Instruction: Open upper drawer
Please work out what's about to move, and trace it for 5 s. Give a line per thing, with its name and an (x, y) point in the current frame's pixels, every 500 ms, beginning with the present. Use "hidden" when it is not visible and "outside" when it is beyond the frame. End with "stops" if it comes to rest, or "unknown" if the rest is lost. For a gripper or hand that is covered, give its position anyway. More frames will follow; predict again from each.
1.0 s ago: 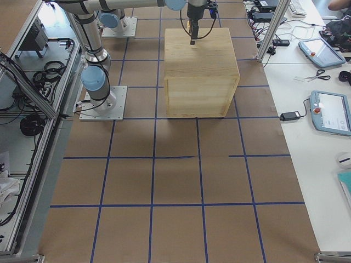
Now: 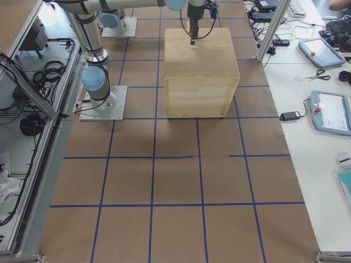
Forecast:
wooden upper drawer: hidden hidden hidden hidden hidden hidden hidden hidden (197, 50) (197, 44) (197, 40)

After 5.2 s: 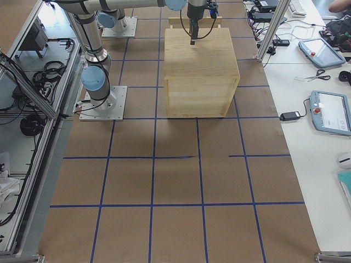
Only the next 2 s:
wooden upper drawer: (197, 39) (196, 36) (196, 34) stops

